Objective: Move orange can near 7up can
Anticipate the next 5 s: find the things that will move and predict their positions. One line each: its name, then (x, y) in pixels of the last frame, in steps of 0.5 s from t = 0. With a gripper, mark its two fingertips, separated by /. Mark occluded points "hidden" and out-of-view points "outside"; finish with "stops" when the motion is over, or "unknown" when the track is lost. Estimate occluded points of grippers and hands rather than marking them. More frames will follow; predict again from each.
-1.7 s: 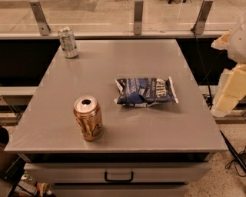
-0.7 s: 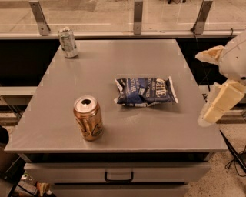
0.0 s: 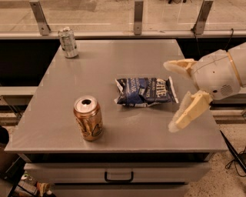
robot gripper with yellow fingers: (165, 65)/(171, 129) (157, 63)/(165, 128) (153, 62)/(160, 127) (148, 62)/(154, 125) (141, 66)/(140, 127) (134, 72)/(125, 134) (126, 76)/(113, 142) (119, 78)/(102, 148) (112, 78)/(94, 148) (106, 77)/(88, 146) (97, 83)/(82, 143)

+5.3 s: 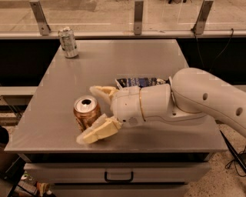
orange can: (89, 118) (88, 118) (87, 118) (87, 114) (90, 101) (99, 71) (107, 45) (107, 36) (98, 33) (88, 32) (85, 36)
robot gripper with yellow fingers: (91, 89)/(78, 140) (84, 97)/(76, 130) (80, 100)/(75, 126) (81, 96)/(75, 122) (85, 83)/(77, 107) (97, 54)/(87, 73) (105, 30)/(96, 45) (105, 22)/(95, 36) (96, 19)/(87, 32) (86, 20)/(76, 32) (83, 25)/(73, 36)

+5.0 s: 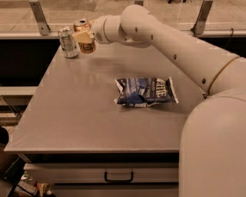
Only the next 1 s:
orange can: (85, 36) (87, 43) (87, 47)
robot gripper with yellow fingers: (83, 25)/(73, 36) (86, 33)/(76, 43) (86, 36)/(77, 46)

